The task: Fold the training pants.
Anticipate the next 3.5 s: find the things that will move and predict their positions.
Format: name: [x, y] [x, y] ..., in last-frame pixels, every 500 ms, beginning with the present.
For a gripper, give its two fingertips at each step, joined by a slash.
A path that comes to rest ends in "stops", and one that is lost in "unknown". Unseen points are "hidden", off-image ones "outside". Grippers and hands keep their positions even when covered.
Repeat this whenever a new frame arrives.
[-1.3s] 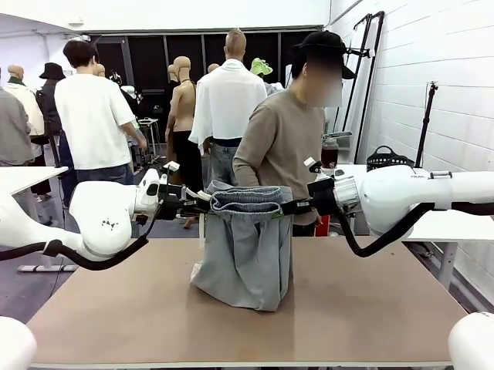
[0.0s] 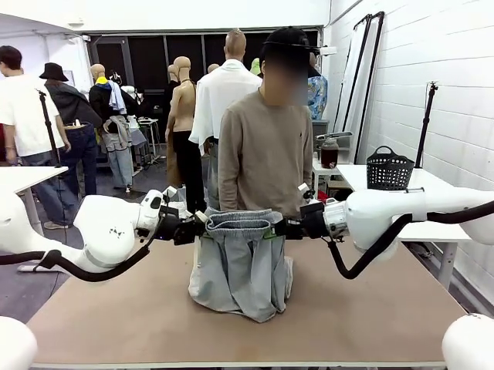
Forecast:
gray training pants: [241, 266] [241, 275] [241, 277] stops
robot's left gripper: [210, 236]/[210, 237] [209, 251]/[208, 252] [207, 255]/[206, 256] [208, 260]/[207, 261] [204, 257]/[200, 261] [197, 250]/[186, 262] [198, 239]/[182, 256] [198, 237]/[182, 254]
robot's right gripper: [266, 236]/[265, 235] [265, 250]/[264, 249] [263, 256]/[262, 255] [264, 262]/[263, 261] [271, 263]/[267, 261] [286, 264]/[273, 256] [290, 259]/[273, 249] [291, 260]/[274, 249]

